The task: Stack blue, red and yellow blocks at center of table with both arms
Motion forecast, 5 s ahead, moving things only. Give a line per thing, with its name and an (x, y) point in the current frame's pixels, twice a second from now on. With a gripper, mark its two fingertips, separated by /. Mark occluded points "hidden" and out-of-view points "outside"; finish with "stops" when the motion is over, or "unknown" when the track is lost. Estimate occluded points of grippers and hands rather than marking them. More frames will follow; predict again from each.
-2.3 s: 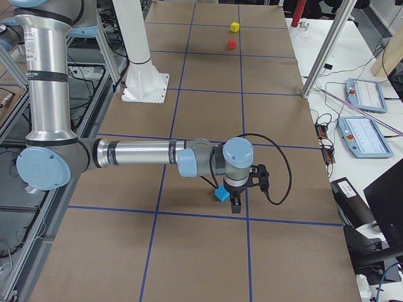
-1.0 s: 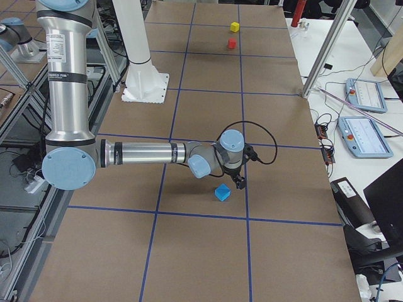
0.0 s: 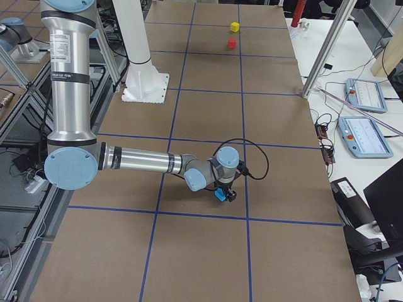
blue block: (222, 193) (226, 185) (228, 161) (229, 126) (230, 95) (226, 92) (222, 89) stops
robot's left gripper: outside outside outside outside outside outside outside outside (234, 2)/(230, 6) (232, 18)/(231, 23) (231, 35)/(231, 41)
robot's right gripper: (216, 186)/(227, 199) (219, 186)/(226, 194) (230, 159)/(235, 168) (232, 118)/(234, 126) (228, 91)/(228, 98) (221, 85)/(221, 91) (221, 86)/(221, 93) (228, 78)/(228, 88) (249, 84)/(251, 96) (262, 117)/(271, 131) (256, 153)/(268, 170)

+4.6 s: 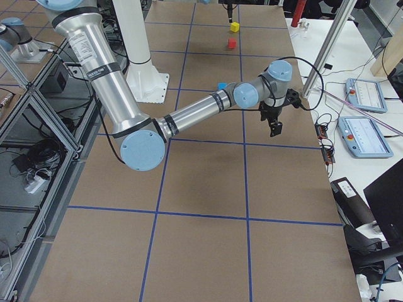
red block: (232, 43) (232, 43) (232, 43) (234, 44) (237, 45) (236, 52) (232, 63) (228, 72) (224, 78) stops
robot's left gripper: (231, 21)/(231, 26) (231, 36)/(231, 42) (232, 42)/(232, 48) (230, 47)/(229, 51) (233, 48)/(232, 51) (237, 52)/(237, 56) (230, 65)/(228, 69) (224, 76)/(222, 82) (222, 79)/(220, 84) stops
robot's right gripper: (263, 121)/(272, 136) (255, 157)/(267, 174) (251, 165)/(263, 183) (250, 166)/(263, 183) (250, 166)/(263, 184) (245, 173)/(257, 193) (239, 185)/(249, 206) stops

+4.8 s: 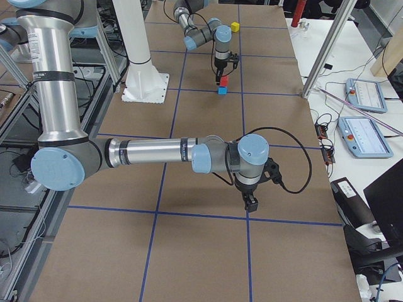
robot's left gripper: (220, 81)/(219, 86) (221, 83)/(219, 88) (221, 83)/(219, 88) (222, 79)/(219, 87) (231, 58)/(228, 64) (241, 30)/(236, 35) (241, 16)/(235, 21) (240, 20)/(233, 24) (237, 22)/(231, 26) (238, 25)/(232, 28) (237, 28)/(231, 32)
robot's right gripper: (238, 186)/(248, 207) (238, 186)/(248, 208) (238, 186)/(248, 208) (239, 186)/(248, 207) (238, 187)/(248, 208) (234, 195)/(239, 218) (231, 202)/(233, 225) stops

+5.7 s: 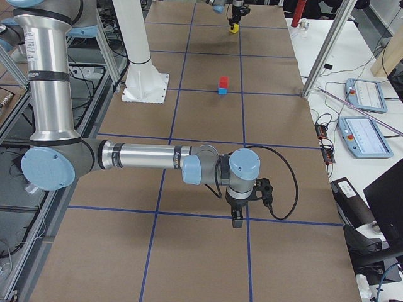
yellow block: (234, 28) (237, 35) (240, 42) (235, 56) (230, 66) (225, 74) stops
robot's left gripper: (236, 31)/(232, 33) (243, 30)/(240, 33) (243, 41)/(242, 44) (236, 58)/(236, 61) (226, 72)/(226, 76) (224, 76)/(224, 81) (223, 74)/(222, 79) (223, 74)/(223, 79) (223, 74)/(223, 80) (224, 74)/(223, 80) (230, 60)/(228, 68)

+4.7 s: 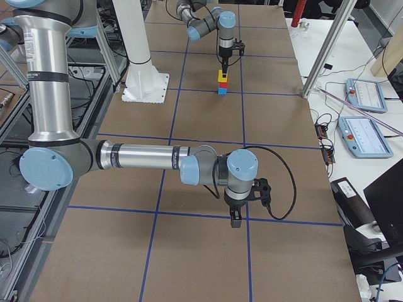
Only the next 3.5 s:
robot's left gripper: (225, 71)/(225, 78) (232, 48)/(230, 56) (240, 14)/(235, 20) outside/(228, 3) outside/(225, 2) stops
robot's right gripper: (231, 200)/(234, 223) (227, 203)/(229, 226) (223, 203)/(225, 226) (223, 203)/(225, 226) (223, 202)/(226, 225) (225, 201)/(227, 224) (226, 200)/(229, 222) (227, 198)/(230, 221)

